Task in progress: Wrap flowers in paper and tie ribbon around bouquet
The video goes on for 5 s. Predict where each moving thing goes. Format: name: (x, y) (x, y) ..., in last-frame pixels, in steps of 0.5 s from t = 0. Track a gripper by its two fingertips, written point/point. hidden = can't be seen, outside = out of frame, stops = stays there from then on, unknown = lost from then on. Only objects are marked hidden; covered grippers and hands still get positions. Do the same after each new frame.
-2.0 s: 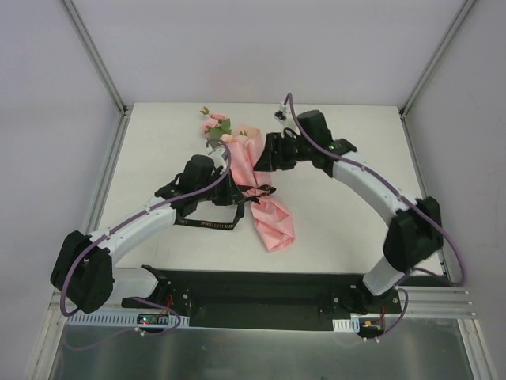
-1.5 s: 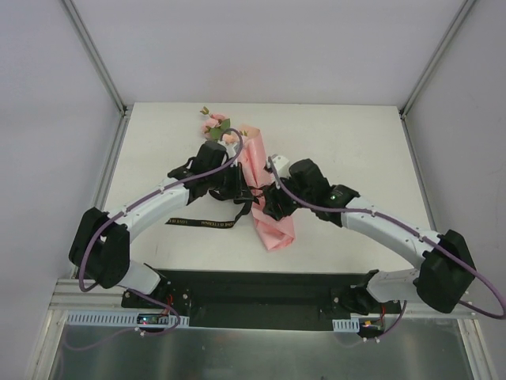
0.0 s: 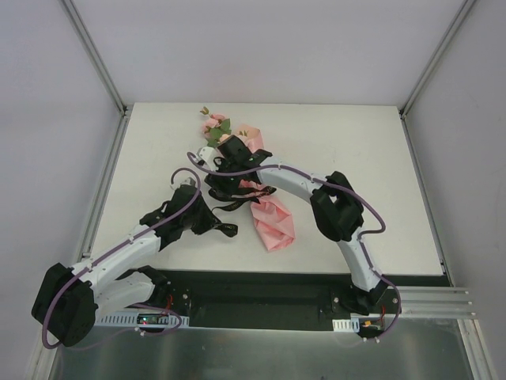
black ribbon with gold lettering: (232, 203) (231, 204) (231, 203) (228, 193) (228, 202) (228, 208) (229, 208) (224, 205) stops
robot's left gripper: (220, 222)/(220, 222) (220, 223)/(220, 223) (219, 224)/(219, 224) (222, 208)/(222, 208) (220, 215)/(220, 215) (223, 219)/(223, 219) (226, 207)/(226, 207) (232, 186)/(232, 186) (225, 196)/(225, 196) (216, 196)/(216, 196) (214, 196)/(214, 196)
robot's right gripper: (219, 195)/(224, 184) (217, 196)/(222, 185) (216, 190)/(216, 190) (212, 155)/(212, 155) (195, 190)/(195, 190) (204, 213)/(207, 210) (236, 172)/(247, 165) (227, 246)/(232, 232) (199, 235)/(204, 221) (191, 228)/(195, 216) (195, 223)/(195, 223)

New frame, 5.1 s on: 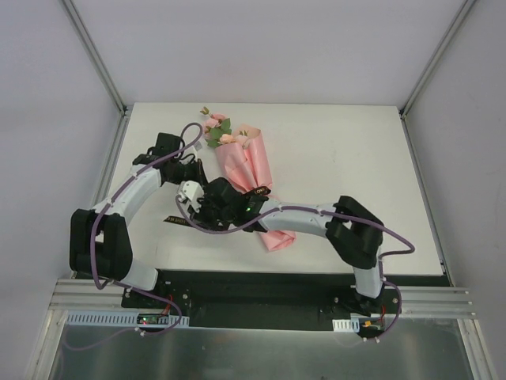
black ribbon with gold lettering: (221, 203) (234, 204) (246, 205) (257, 202) (261, 202) (259, 202) (259, 202) (259, 203) (257, 205) stops
robot's left gripper: (215, 195)/(215, 195) (230, 194)/(230, 194) (249, 181)/(249, 181) (247, 170)/(247, 170) (241, 181)/(241, 181) (241, 181)/(241, 181) (242, 183)/(242, 183) (240, 189)/(240, 189) (237, 193)/(237, 193) (234, 197)/(234, 197) (229, 203)/(229, 203)
robot's right gripper: (194, 221)/(194, 221) (230, 223)/(230, 223) (294, 213)/(294, 213) (319, 210)/(319, 210) (312, 212)/(316, 212) (275, 197)/(282, 192) (270, 202)/(278, 194) (270, 200)/(270, 200) (266, 204)/(270, 200) (266, 207)/(266, 207) (265, 207)/(268, 203)

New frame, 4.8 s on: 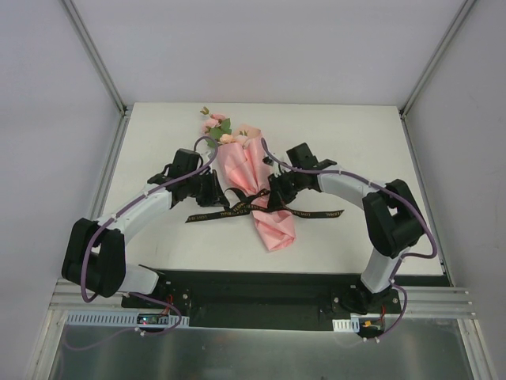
robot's left gripper: (230, 203)/(230, 203) (229, 203)/(229, 203) (230, 204)/(230, 204) (231, 205)/(231, 205) (231, 205)/(231, 205) (226, 221)/(226, 221) (217, 214)/(225, 213) (244, 181)/(250, 182) (257, 187)/(262, 189) (261, 191)/(261, 191) (264, 188)/(264, 188)
robot's right gripper: (268, 207)/(268, 207) (259, 210)/(265, 202) (257, 211)/(262, 203) (258, 207)/(260, 204) (261, 202)/(261, 202) (266, 204)/(266, 203) (265, 203)/(267, 202) (266, 201)/(266, 201) (267, 205)/(267, 205) (266, 203)/(266, 203) (266, 201)/(266, 201)

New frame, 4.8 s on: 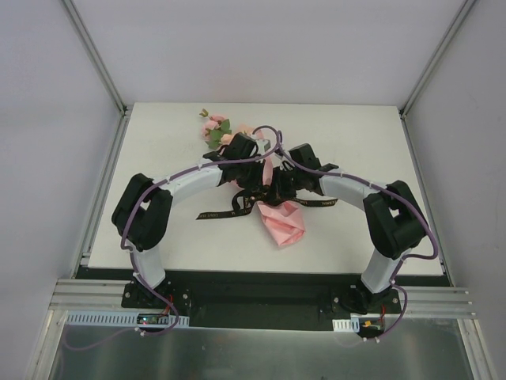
robot's left gripper: (263, 190)/(263, 190) (264, 188)/(264, 188) (265, 193)/(265, 193) (262, 201)/(262, 201) (263, 201)/(263, 201) (264, 201)/(264, 201) (263, 204)/(263, 204) (263, 204)/(263, 204) (263, 206)/(263, 206) (259, 205)/(263, 206) (256, 191)/(260, 193)

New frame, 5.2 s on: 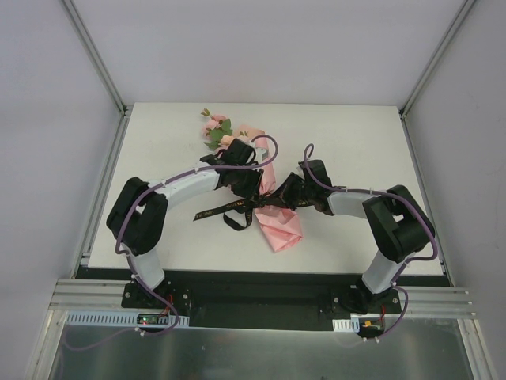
black ribbon with gold lettering: (251, 207) (251, 207) (253, 206) (255, 204) (255, 204) (255, 203) (256, 203) (257, 203) stops
robot's left gripper: (255, 198)/(259, 200) (258, 197)/(258, 197) (263, 187)/(263, 187) (263, 185)/(263, 185) (264, 185)/(264, 185) (263, 181)/(263, 181) (238, 203)/(246, 204) (235, 215)/(249, 221) (246, 213)/(246, 213) (234, 223)/(234, 223) (228, 224)/(228, 224)
robot's right gripper: (264, 200)/(264, 200) (265, 201)/(265, 201) (265, 202)/(266, 203) (267, 193)/(277, 192) (257, 194)/(269, 189) (260, 189)/(261, 189) (264, 187)/(264, 187) (263, 187)/(263, 187) (262, 187)/(262, 187) (275, 182)/(275, 182) (289, 187)/(289, 187)

